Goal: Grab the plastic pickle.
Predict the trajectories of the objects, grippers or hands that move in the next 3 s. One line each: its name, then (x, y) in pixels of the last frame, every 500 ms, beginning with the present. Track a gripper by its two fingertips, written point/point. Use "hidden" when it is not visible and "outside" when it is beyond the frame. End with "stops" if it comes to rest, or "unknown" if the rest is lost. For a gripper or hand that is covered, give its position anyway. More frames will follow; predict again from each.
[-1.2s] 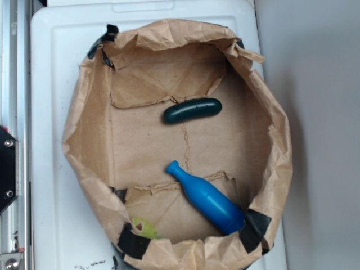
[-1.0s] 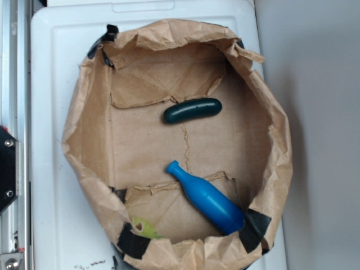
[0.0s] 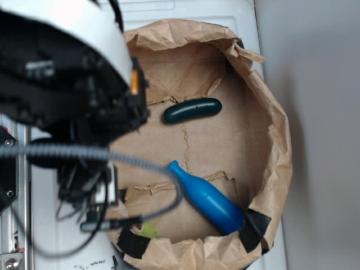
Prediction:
dark green plastic pickle: (193, 110) (193, 110) (193, 110) (193, 110) (193, 110) (179, 112) (157, 114)
black robot gripper: (105, 183)/(107, 107) (122, 169)/(120, 96) (169, 159)/(161, 93) (218, 153)/(208, 94) (219, 140)/(211, 87) (208, 136)/(200, 83) (191, 138)/(183, 81)

